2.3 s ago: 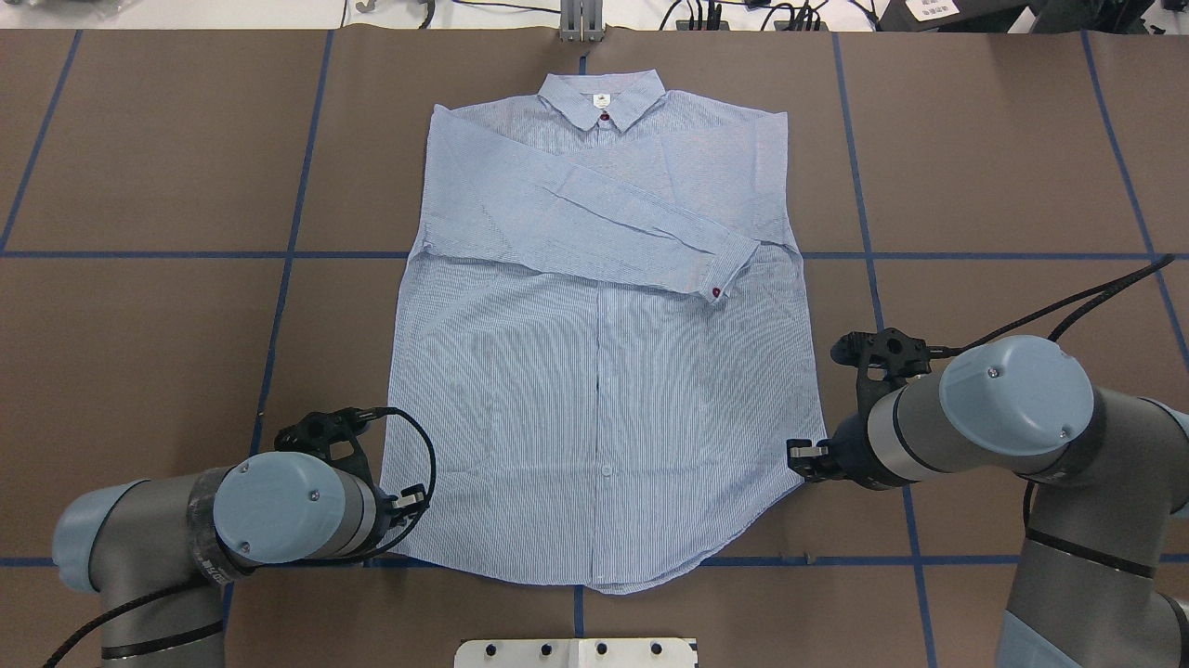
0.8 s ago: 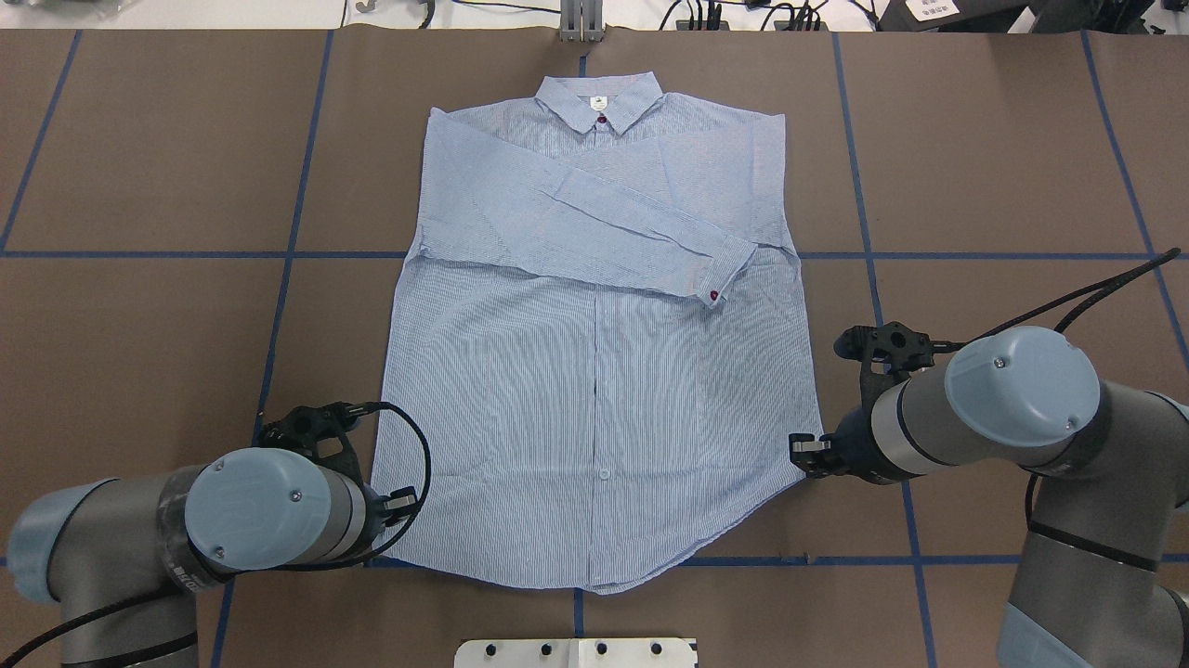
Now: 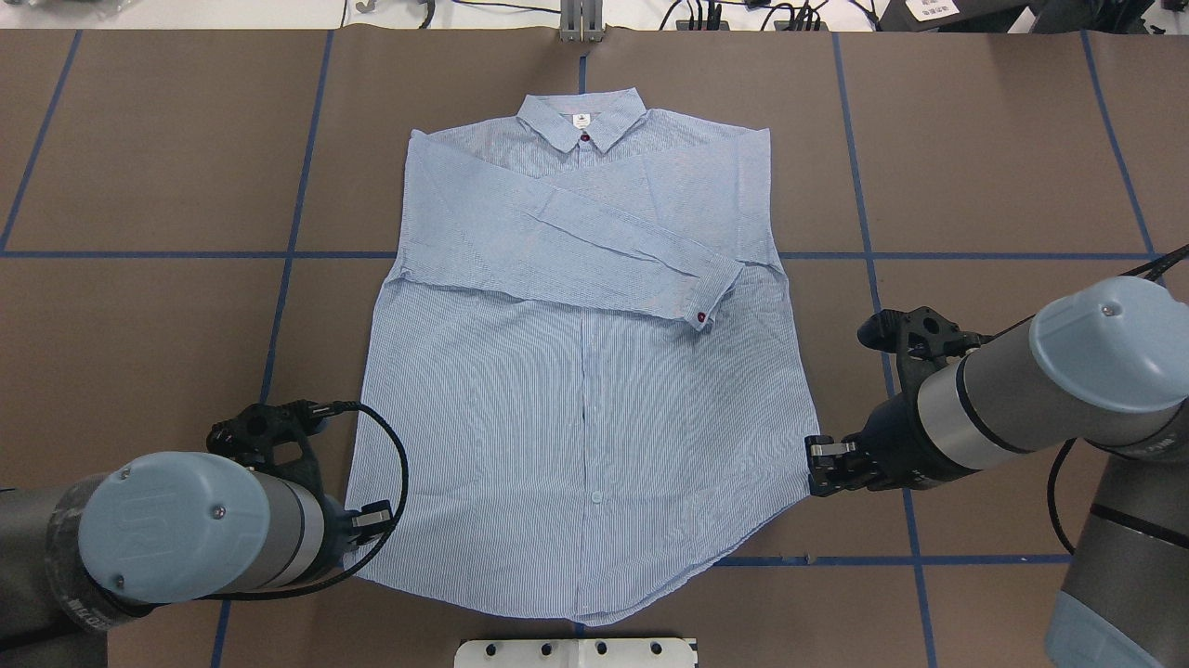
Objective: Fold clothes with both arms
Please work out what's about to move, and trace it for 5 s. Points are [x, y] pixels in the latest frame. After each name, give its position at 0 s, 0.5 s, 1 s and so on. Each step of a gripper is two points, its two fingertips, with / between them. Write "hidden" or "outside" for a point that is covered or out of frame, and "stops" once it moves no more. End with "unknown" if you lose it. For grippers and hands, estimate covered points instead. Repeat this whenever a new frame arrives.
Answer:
light blue striped shirt: [583, 364] [583, 365] [583, 362] [583, 358] [583, 355] [583, 344] [583, 338] [582, 334] [582, 336] [584, 338] [591, 359]
robot's left gripper: [351, 538]/[352, 537] [349, 543]/[350, 542] [343, 532]/[344, 531] [340, 528]/[341, 528] [338, 520]/[339, 520] [337, 514]/[338, 514] [336, 512]/[337, 512] [337, 511]/[338, 511] [338, 511]/[339, 511] [339, 513]/[341, 513] [341, 538]/[343, 537]
robot's right gripper: [813, 486]/[815, 486] [826, 484]/[828, 484] [831, 482]/[833, 482] [837, 475]/[839, 476] [840, 471]/[842, 471] [843, 465]/[845, 465] [847, 459]/[849, 460] [849, 457]/[851, 458] [847, 453]/[849, 453] [860, 442]/[862, 443] [876, 474]/[878, 474]

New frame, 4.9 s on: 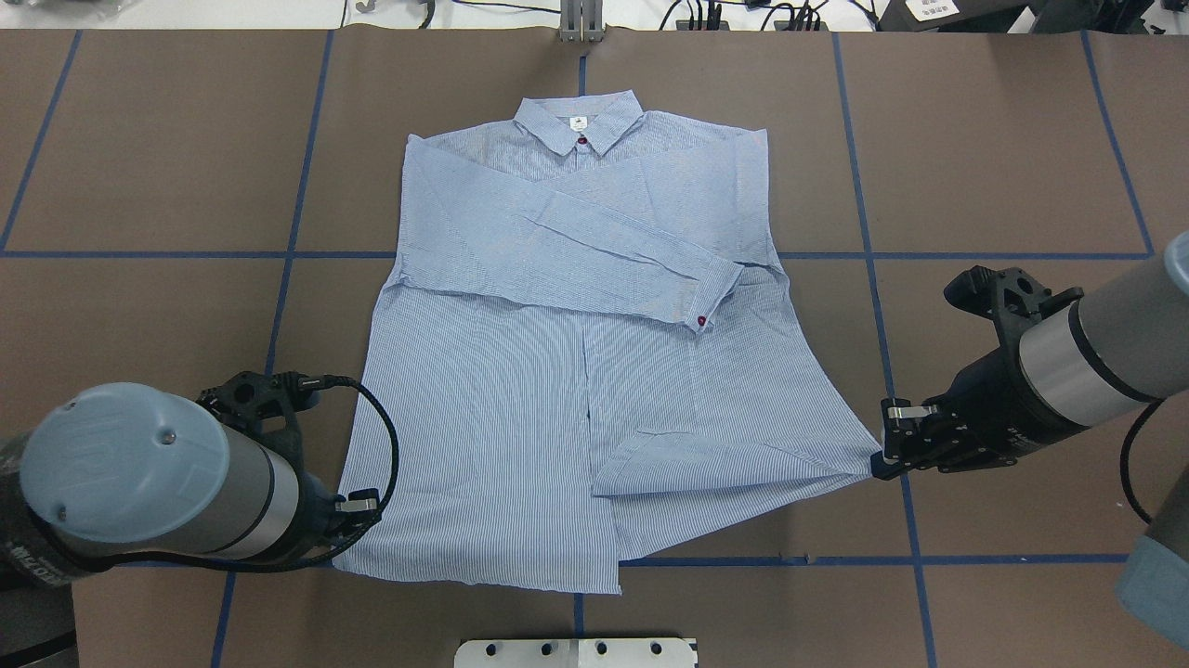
light blue striped shirt: [589, 353] [601, 399] [606, 412] [596, 365] [586, 319] [585, 307] [585, 299] [585, 292] stops
robot's left gripper: [341, 532]/[342, 532] [349, 586]/[350, 586] [347, 622]/[348, 622] [359, 505]/[360, 505] [344, 354]/[346, 354] [352, 289]/[353, 289] [357, 249]/[358, 248] [359, 232]/[360, 232] [369, 218]/[370, 218] [374, 214]/[374, 214] [363, 216]/[364, 216]
robot's right gripper: [874, 468]/[876, 468] [891, 529]/[893, 530] [908, 553]/[910, 554] [868, 415]/[870, 415] [829, 318]/[831, 319] [801, 244]/[803, 245] [797, 206]/[799, 207] [790, 188]/[792, 189] [789, 183]/[791, 183] [776, 175]/[778, 176] [774, 174]/[776, 175]

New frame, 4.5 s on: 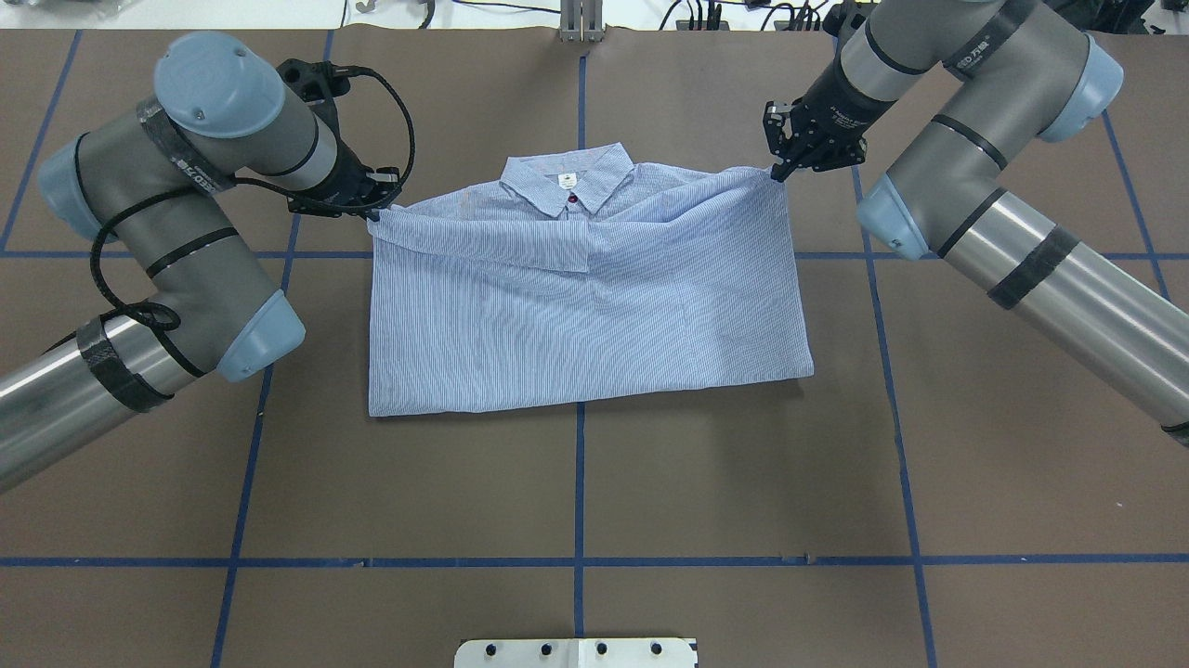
light blue striped shirt: [587, 288] [584, 286] [584, 285] [585, 284] [585, 284] [585, 284] [585, 284] [586, 284] [587, 285] [609, 314] [653, 372]
robot's left gripper: [373, 214]/[374, 214] [363, 216]/[364, 216] [355, 212]/[378, 208] [316, 191]/[384, 177] [304, 183]/[376, 167] [304, 183]/[377, 166] [305, 181]/[378, 163] [306, 181]/[379, 162] [302, 175]/[375, 157] stops
robot's right gripper: [776, 175]/[778, 176] [774, 174]/[776, 175] [767, 169]/[781, 174] [747, 166]/[807, 188] [758, 254]/[822, 273] [756, 321]/[820, 333] [759, 330]/[818, 341] [769, 337]/[814, 346] [784, 341]/[797, 344] [812, 363]/[813, 364] [848, 480]/[849, 480]

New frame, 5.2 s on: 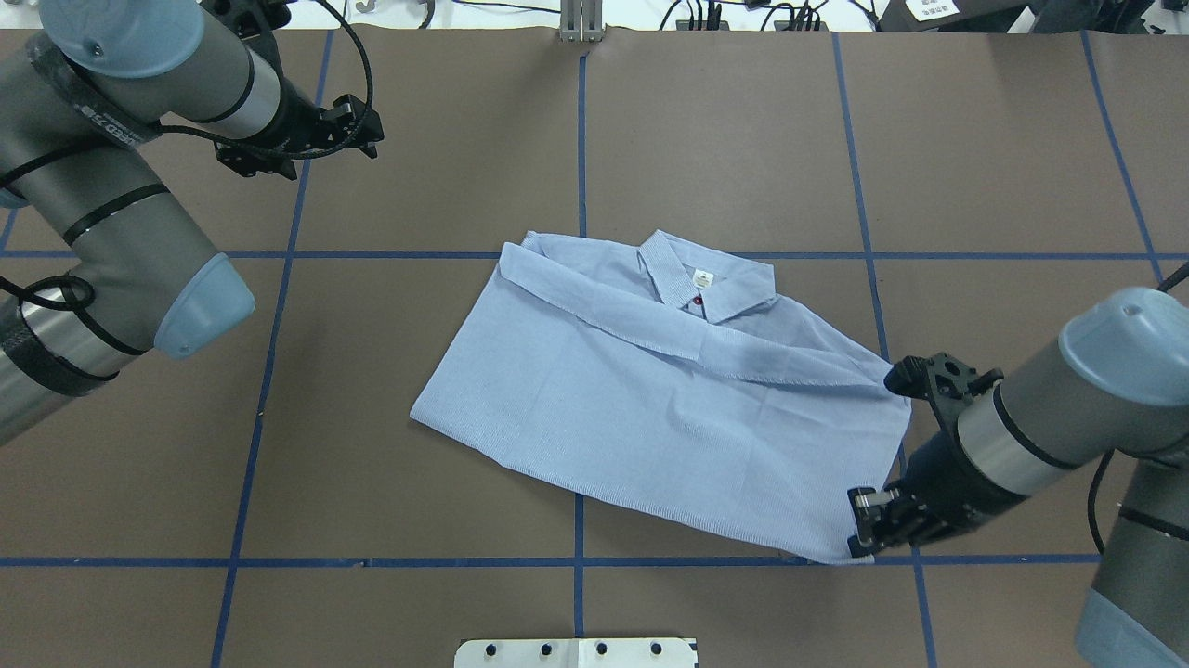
light blue striped shirt: [671, 395] [705, 458] stops
robot's left gripper: [298, 170]/[371, 152] [309, 183]/[383, 164] [386, 325]/[458, 303] [445, 459]/[514, 425] [443, 483]/[507, 450] [433, 469]/[492, 438] [430, 459]/[485, 430] [437, 457]/[482, 433] [444, 454]/[476, 437] [461, 446]/[462, 446] [461, 429]/[461, 428]
robot's right gripper: [856, 552]/[857, 552] [890, 639]/[895, 639] [829, 476]/[893, 491] [823, 335]/[894, 360] [819, 317]/[889, 342] [820, 316]/[890, 341] [821, 316]/[891, 341] [823, 317]/[893, 342] stops

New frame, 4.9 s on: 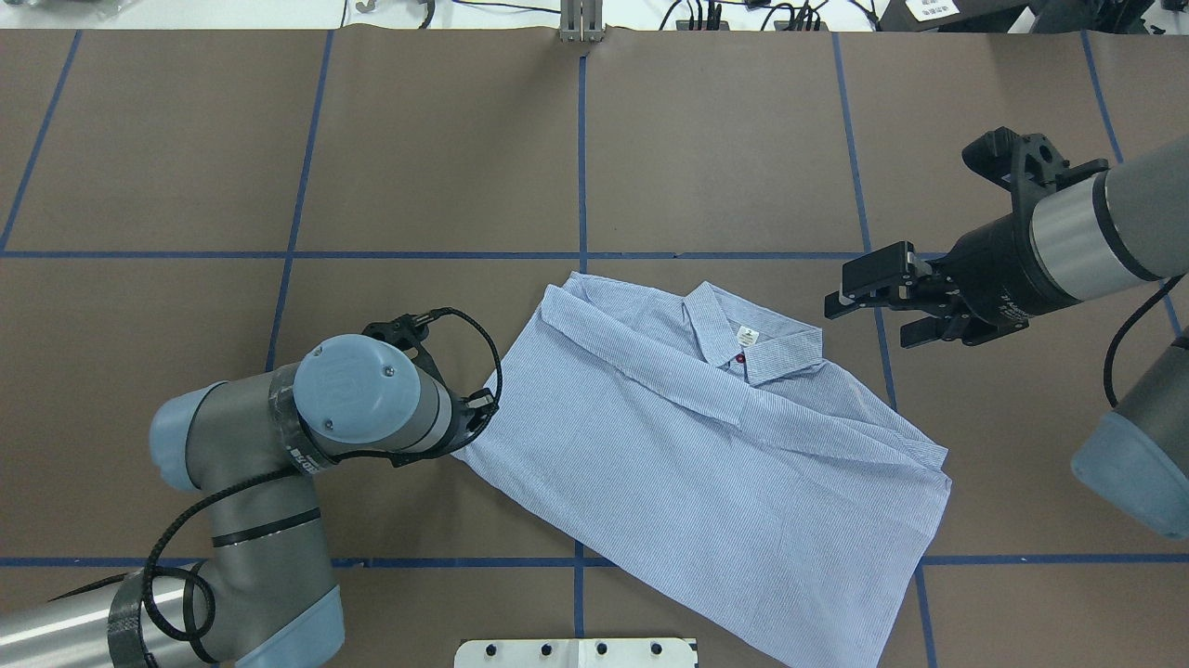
light blue striped shirt: [708, 466] [696, 445] [677, 412] [647, 364] [635, 337] stops
robot's left gripper: [462, 435]/[462, 434] [462, 349]/[462, 349] [479, 247]/[479, 246] [510, 164]/[510, 164] [517, 128]/[517, 128] [512, 117]/[526, 109] [453, 134]/[509, 104] [378, 182]/[440, 157] [332, 211]/[396, 186] stops
robot's right gripper: [827, 310]/[897, 336] [838, 296]/[908, 324] [846, 281]/[916, 311] [849, 278]/[919, 308] [847, 276]/[916, 306] [834, 270]/[904, 297] [775, 282]/[849, 296] [684, 278]/[759, 279] [642, 285]/[710, 275] [636, 304]/[699, 290] [646, 304]/[709, 287]

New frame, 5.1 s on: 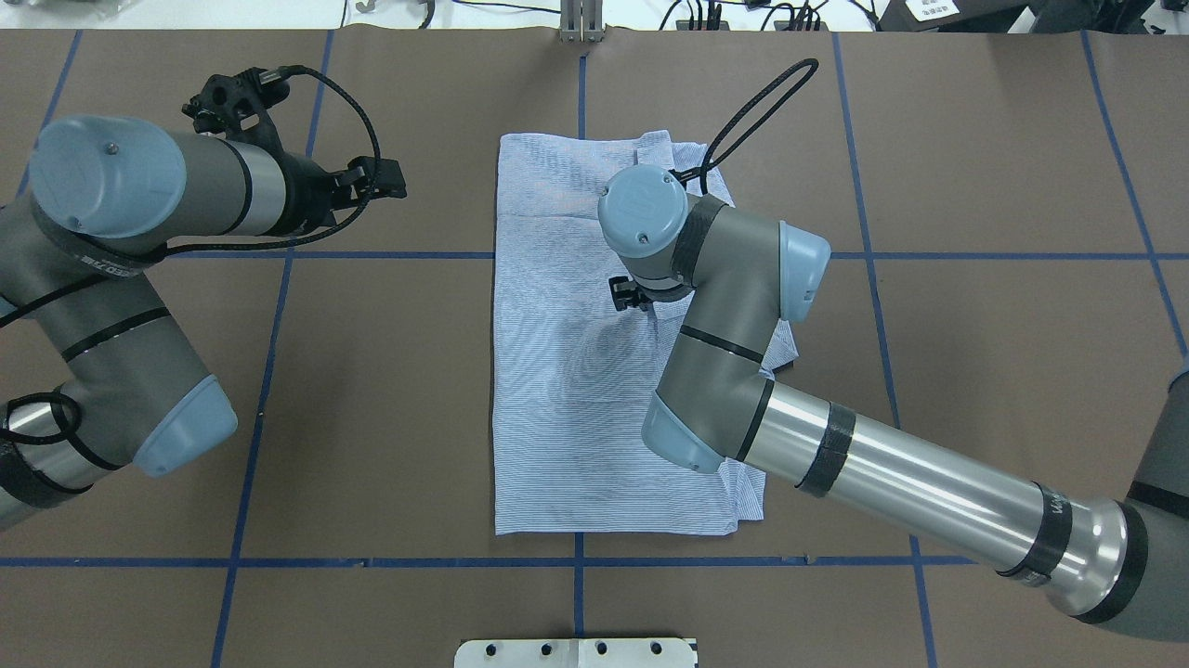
robot's left gripper: [336, 215]/[400, 189] [339, 215]/[403, 190] [343, 214]/[408, 189] [351, 211]/[415, 185] [360, 207]/[425, 180] [370, 201]/[435, 174] [383, 240]/[447, 216] [449, 376]/[512, 348] [483, 479]/[544, 451] [485, 509]/[544, 485] [486, 509]/[540, 487]
robot's right gripper: [647, 304]/[710, 287] [660, 309]/[724, 292] [668, 315]/[731, 296] [702, 297]/[764, 275] [766, 284]/[828, 256] [806, 279]/[868, 247] [770, 297]/[839, 273] [767, 310]/[843, 297] [755, 314]/[835, 308] [746, 314]/[827, 311] [745, 313]/[826, 310]

